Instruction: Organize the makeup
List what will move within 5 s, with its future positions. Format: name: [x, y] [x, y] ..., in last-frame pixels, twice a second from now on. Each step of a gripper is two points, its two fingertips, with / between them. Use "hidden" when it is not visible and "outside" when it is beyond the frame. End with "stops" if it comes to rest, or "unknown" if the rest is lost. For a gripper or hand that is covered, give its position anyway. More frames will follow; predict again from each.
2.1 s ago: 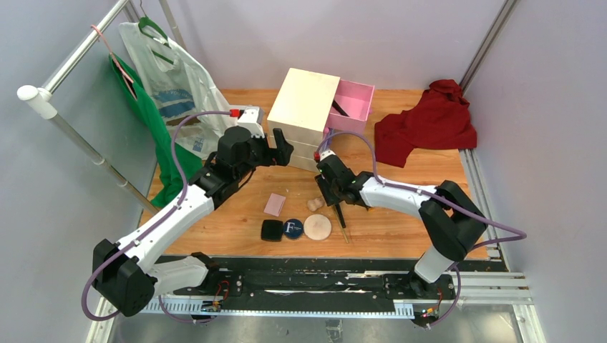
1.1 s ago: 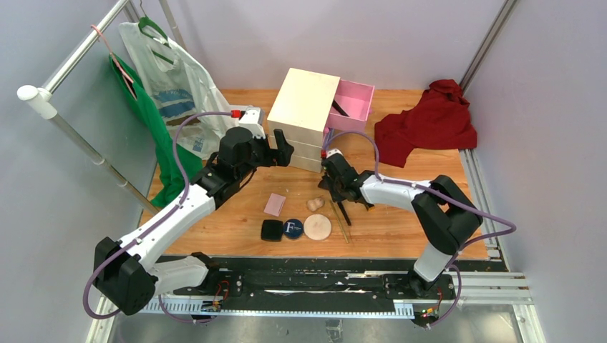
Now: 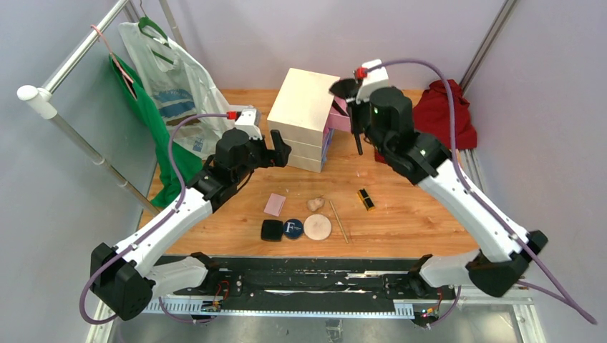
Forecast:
black fan makeup brush: [350, 113] [350, 84] [353, 80] [351, 89] [350, 94] [350, 97] stops
robot's right gripper: [351, 107]/[352, 106] [355, 75]/[356, 74] [353, 74]/[354, 73] [351, 89]/[352, 88] [352, 93]/[353, 93] [351, 97]/[352, 97] [350, 104]/[351, 103] [345, 104]/[354, 101] [353, 83]/[364, 80] [357, 120]/[371, 115] [344, 182]/[356, 177]

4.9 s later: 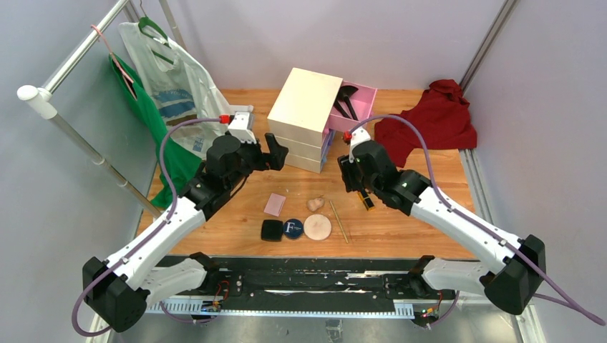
thin wooden makeup brush: [339, 221] [339, 221] [339, 221] [339, 221] [339, 221] [342, 204] [345, 123] [346, 89] [350, 92] [347, 99] [346, 102]
robot's right gripper: [343, 176]/[356, 171] [335, 209]/[345, 204] [331, 218]/[339, 214] [331, 219]/[338, 216] [334, 217]/[337, 215] [338, 199]/[338, 199] [344, 115]/[344, 114] [350, 81]/[351, 81] [354, 83]/[354, 83] [351, 100]/[352, 100] [350, 104]/[351, 104]

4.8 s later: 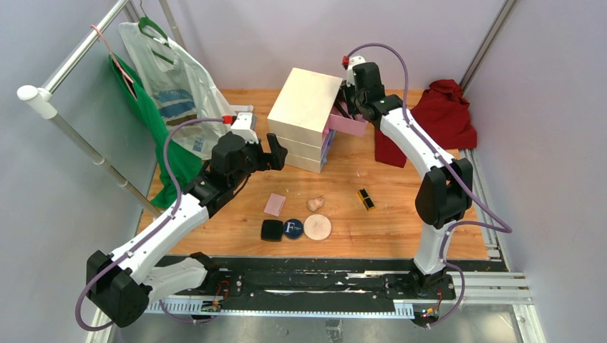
robot's left gripper: [260, 147]/[287, 149] [260, 147]/[287, 149] [255, 114]/[284, 116] [275, 92]/[304, 96] [286, 92]/[314, 97] [284, 97]/[312, 102] [280, 99]/[308, 104] [281, 99]/[308, 103] [252, 92]/[281, 91] [244, 97]/[272, 93] [249, 95]/[276, 91]
robot's right gripper: [351, 103]/[351, 103] [347, 103]/[352, 102] [349, 88]/[368, 82] [378, 108]/[403, 106] [386, 117]/[410, 118] [382, 117]/[405, 118] [376, 107]/[399, 108] [369, 106]/[391, 106] [368, 105]/[389, 104] [366, 105]/[387, 105] [361, 103]/[381, 103]

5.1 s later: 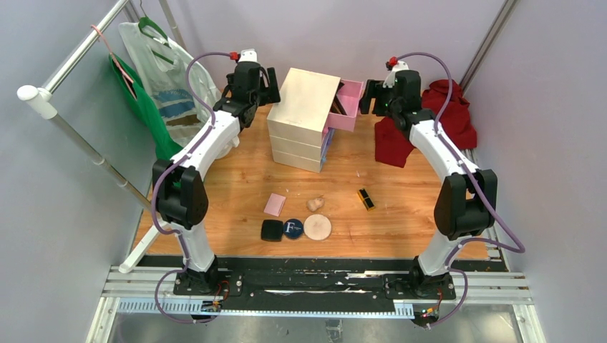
pink drawer: [339, 104] [316, 102] stops
robot's left gripper: [250, 95]/[276, 91] [251, 95]/[277, 91] [248, 96]/[275, 92] [241, 86]/[270, 82] [273, 98]/[301, 100] [276, 103]/[303, 106] stops
robot's right gripper: [357, 103]/[377, 103] [333, 101]/[352, 100] [334, 106]/[354, 105] [349, 122]/[370, 119] [341, 131]/[354, 132] [336, 132]/[342, 136] [332, 126]/[334, 131] [331, 119]/[332, 123] [332, 121]/[333, 125] [332, 125]/[333, 130] [331, 127]/[332, 130]

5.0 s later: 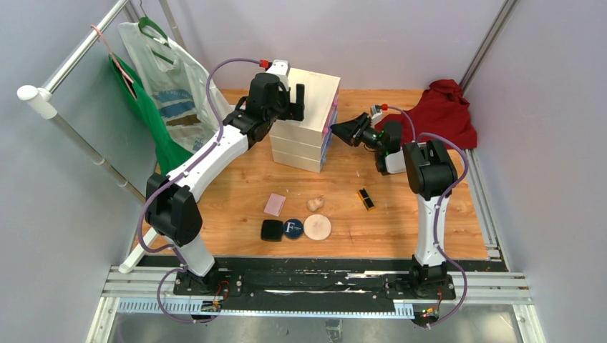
blue-purple drawer: [309, 129] [309, 129] [309, 129] [309, 129] [310, 129] [316, 131] [326, 132] [332, 134] stops
robot's right gripper: [331, 126]/[332, 130] [330, 123]/[330, 126] [329, 124]/[330, 127] [329, 126]/[329, 129] [329, 127]/[329, 129] [339, 130]/[339, 132] [347, 133]/[347, 135] [354, 138]/[354, 140] [362, 141]/[362, 142] [364, 133]/[365, 137] [352, 115]/[364, 117]

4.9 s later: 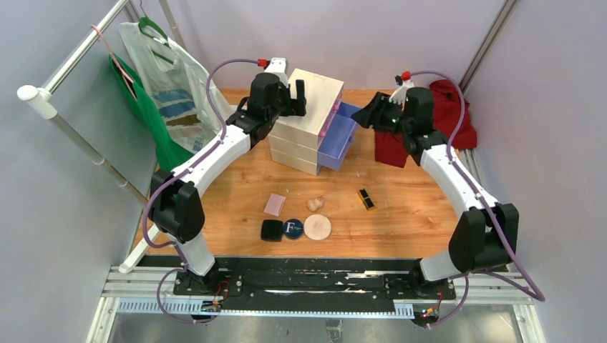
robot's right gripper: [353, 116]/[364, 118] [344, 127]/[359, 125] [349, 139]/[367, 136] [349, 143]/[367, 140] [345, 135]/[363, 132] [344, 142]/[362, 139] [350, 137]/[369, 134] [350, 139]/[369, 135] [355, 137]/[373, 132] [358, 138]/[376, 133] [358, 140]/[376, 135]

